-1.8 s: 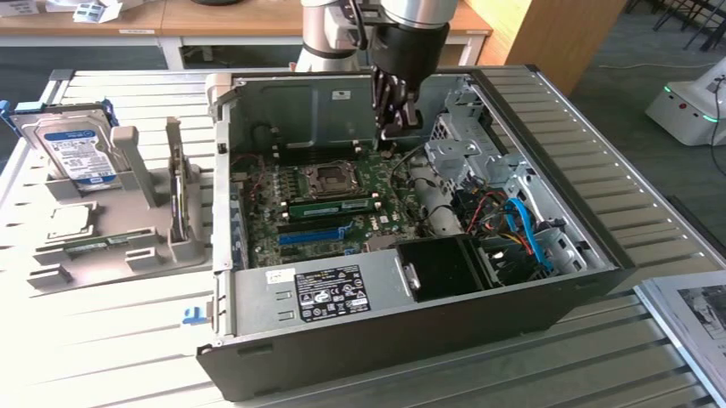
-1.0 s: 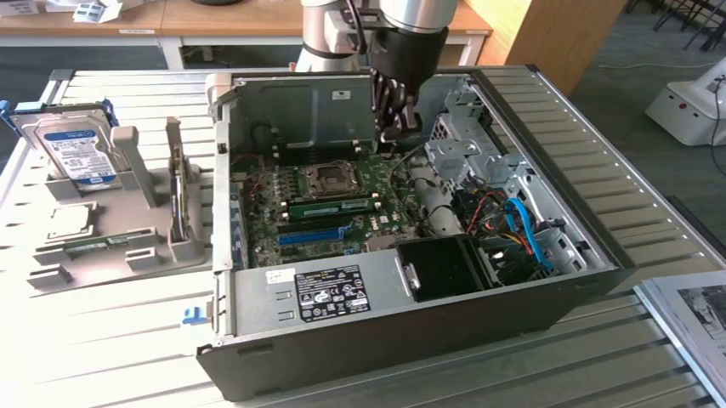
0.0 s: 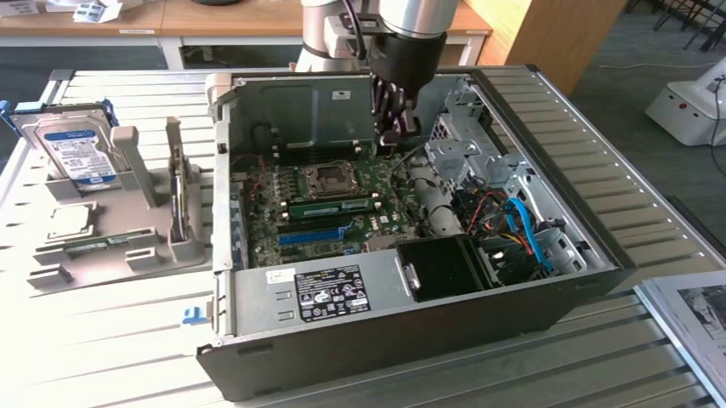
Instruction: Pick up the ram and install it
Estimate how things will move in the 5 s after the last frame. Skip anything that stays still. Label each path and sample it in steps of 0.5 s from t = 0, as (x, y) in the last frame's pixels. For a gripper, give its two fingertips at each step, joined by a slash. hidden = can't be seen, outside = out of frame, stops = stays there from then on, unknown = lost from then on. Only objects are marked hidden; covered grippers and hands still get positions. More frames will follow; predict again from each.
black robot gripper: (382, 146)/(381, 142) (382, 149)/(381, 144) (382, 151)/(381, 147) (381, 154)/(380, 150) (381, 156)/(380, 152) (380, 159)/(379, 154) (380, 161)/(379, 156) (380, 163)/(379, 159) (379, 165)/(378, 161) stops

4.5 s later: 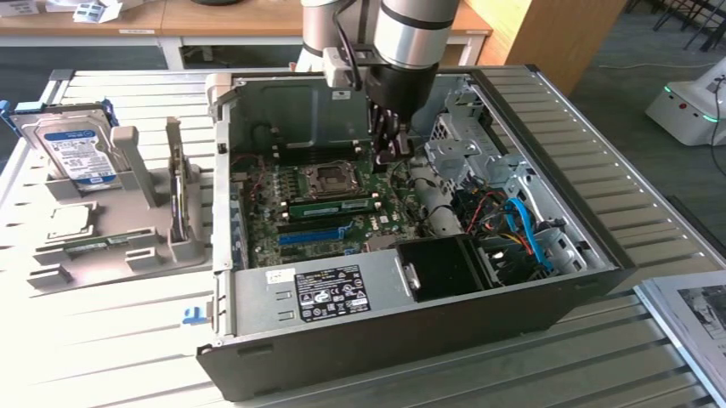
black robot gripper: (379, 168)/(378, 163) (379, 170)/(377, 166) (378, 172)/(377, 168) (378, 175)/(377, 170) (378, 177)/(377, 172) (378, 179)/(377, 175) (378, 182)/(376, 177) (377, 184)/(376, 180) stops

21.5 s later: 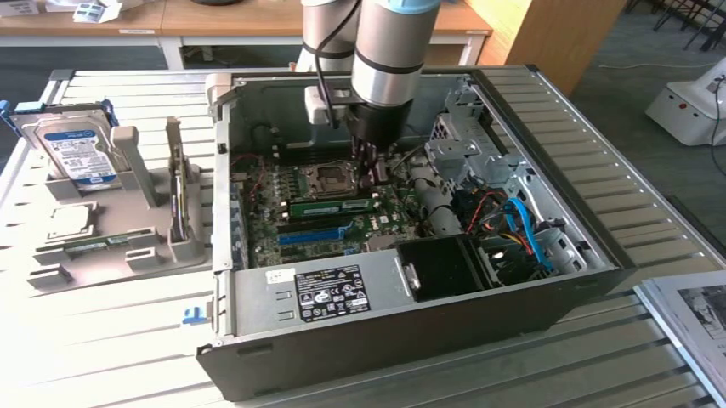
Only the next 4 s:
black robot gripper: (363, 193)/(362, 188) (359, 193)/(358, 188) (356, 193)/(355, 189) (353, 194)/(351, 189) (349, 194)/(348, 189) (345, 194)/(344, 190) (341, 195)/(340, 190) (337, 195)/(336, 191) (333, 196)/(332, 191)

